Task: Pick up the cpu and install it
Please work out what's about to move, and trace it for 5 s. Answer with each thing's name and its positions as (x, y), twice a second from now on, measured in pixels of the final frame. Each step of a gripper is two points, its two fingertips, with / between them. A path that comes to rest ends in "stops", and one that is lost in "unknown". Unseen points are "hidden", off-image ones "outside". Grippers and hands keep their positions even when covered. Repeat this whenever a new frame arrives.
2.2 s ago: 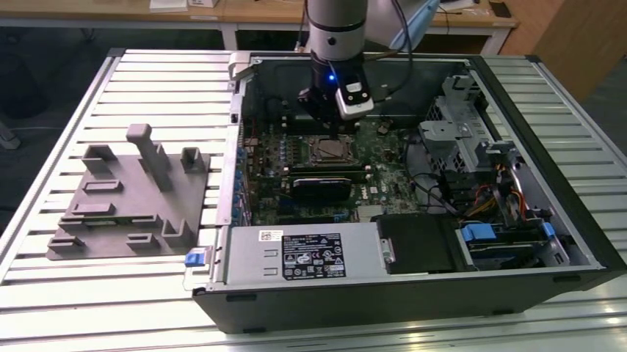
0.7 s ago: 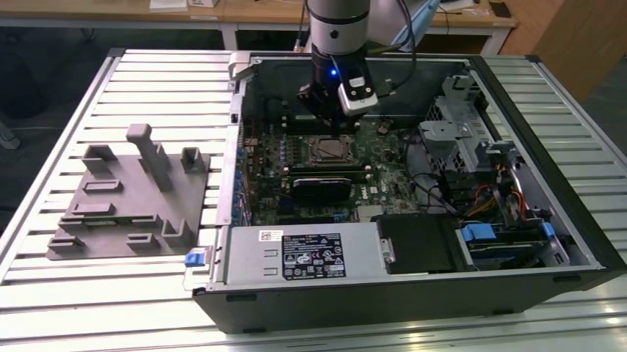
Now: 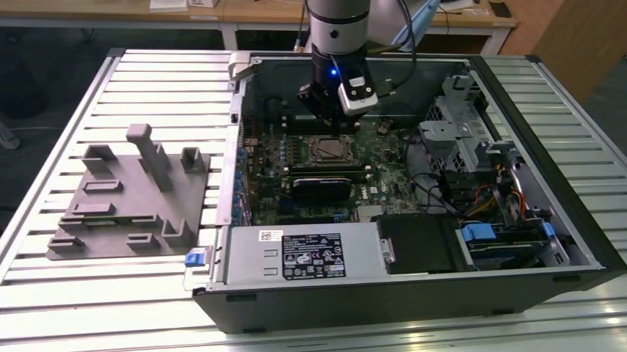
metal CPU socket lever: (322, 139) (322, 139) (322, 139) (323, 142) (323, 144) (323, 146) (322, 147) (321, 148) stops
gripper: (336, 137)/(336, 137) (336, 138)/(336, 138) (336, 139)/(336, 139) (337, 143)/(336, 143) (337, 147)/(337, 147) (338, 150)/(337, 150) (337, 153)/(336, 153) (334, 156)/(333, 156) (332, 158)/(331, 158) stops

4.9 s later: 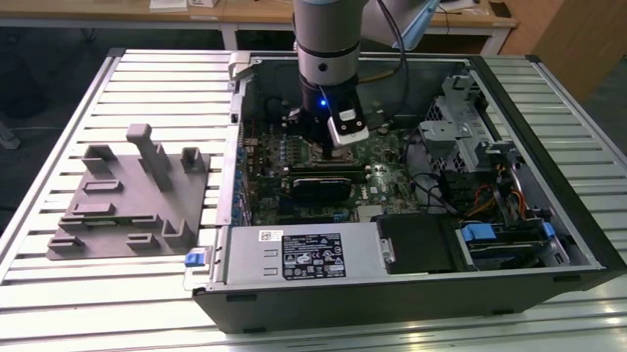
gripper: (328, 160)/(328, 160) (326, 162)/(325, 162) (324, 164)/(323, 164) (322, 164)/(321, 164) (320, 162)/(319, 162) (319, 162)/(318, 162) (317, 165)/(317, 165) (316, 167)/(316, 167) stops

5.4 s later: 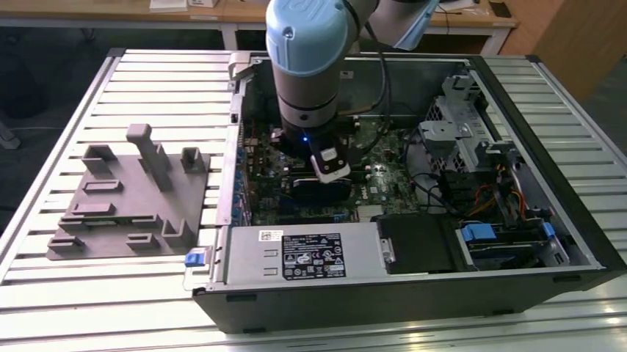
gripper: (310, 167)/(310, 167) (309, 167)/(309, 167) (308, 168)/(307, 168) (307, 168)/(307, 168) (307, 166)/(307, 166) (307, 165)/(307, 165) (307, 162)/(307, 162) (307, 162)/(307, 162) (307, 160)/(307, 160) (308, 153)/(307, 153) (308, 147)/(308, 146)

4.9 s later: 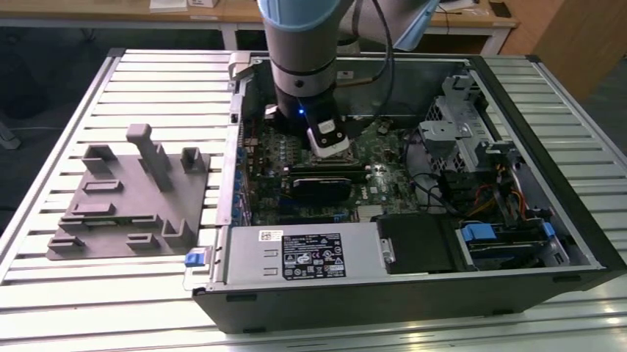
gripper: (308, 148)/(308, 148) (309, 143)/(308, 143) (313, 146)/(312, 146) (318, 150)/(317, 150) (324, 151)/(324, 151) (325, 154)/(324, 154) (323, 159)/(323, 159) (320, 163)/(319, 163) (317, 165)/(317, 165) stops

